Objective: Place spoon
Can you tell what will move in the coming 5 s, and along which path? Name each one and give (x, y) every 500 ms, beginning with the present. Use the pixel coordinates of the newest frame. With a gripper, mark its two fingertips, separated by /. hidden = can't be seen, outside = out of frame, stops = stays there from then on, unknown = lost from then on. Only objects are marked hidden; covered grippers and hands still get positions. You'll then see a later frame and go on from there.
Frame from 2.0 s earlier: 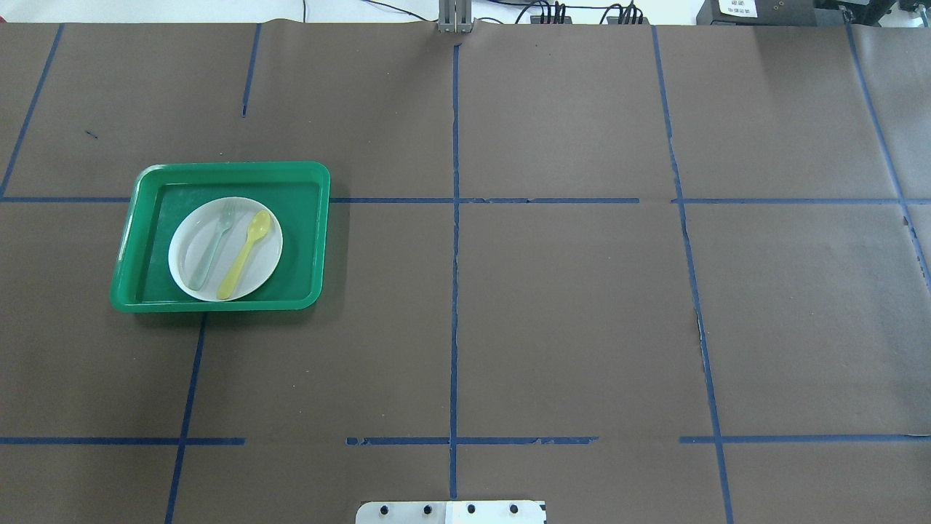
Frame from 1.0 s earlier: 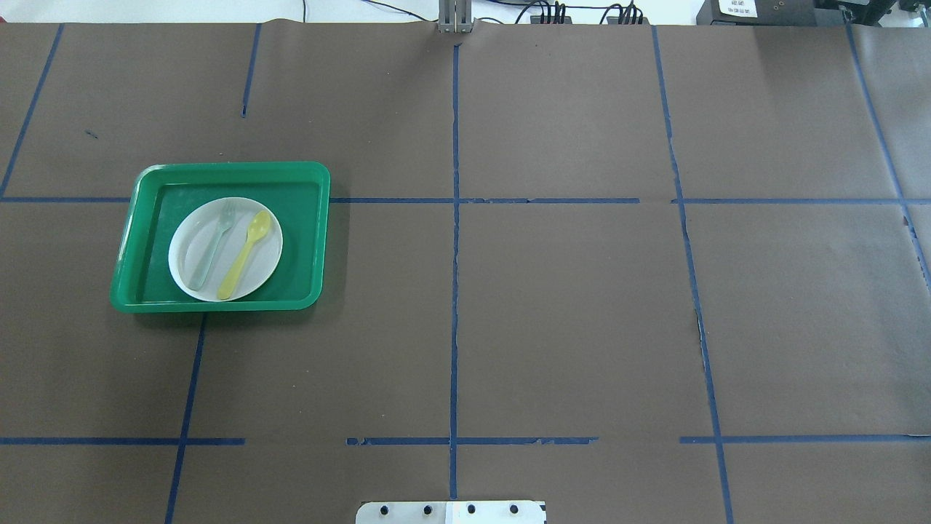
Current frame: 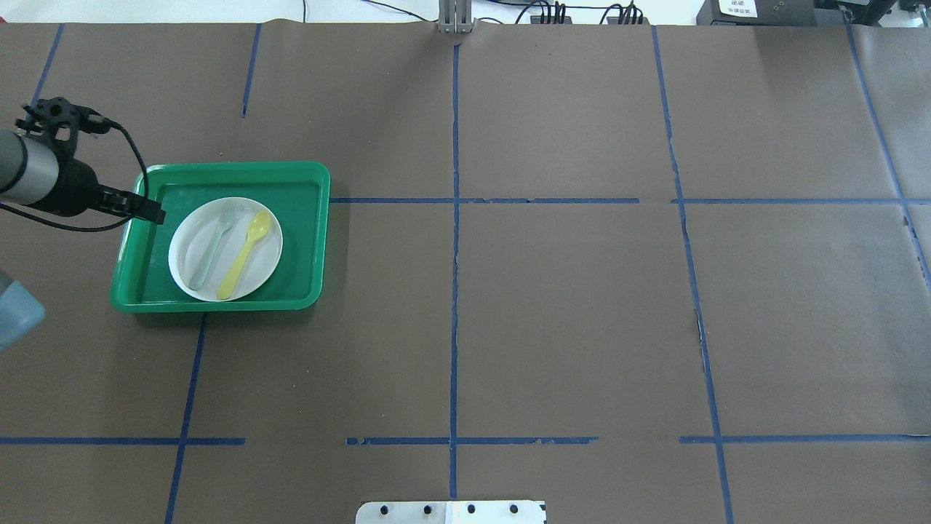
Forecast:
robot's left gripper: (109, 207)/(160, 218) (186, 228)/(234, 240) (217, 250)/(257, 261) (230, 251)/(260, 259) (229, 249)/(260, 258) (233, 245)/(256, 252) (232, 247)/(256, 254) (234, 249)/(257, 256) (237, 251)/(254, 256) (238, 252)/(251, 256) (234, 241)/(242, 243)

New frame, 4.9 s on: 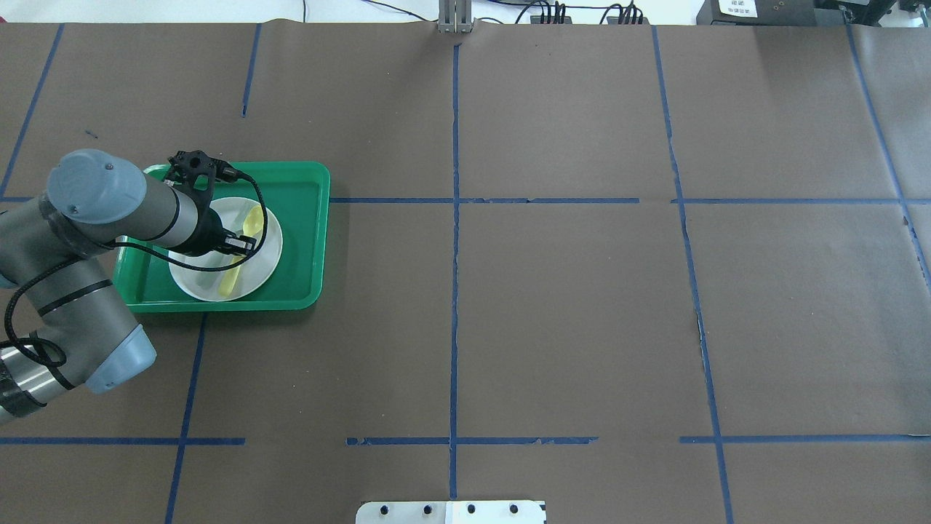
yellow plastic spoon: (243, 247) (248, 218) (265, 224) (285, 237) (304, 249) stops
robot's left gripper: (239, 248)/(247, 250) (238, 221)/(247, 221) (284, 229)/(293, 229) (292, 246)/(302, 245) (277, 239)/(312, 237) (212, 192)/(270, 189) outside/(59, 149) outside outside outside outside

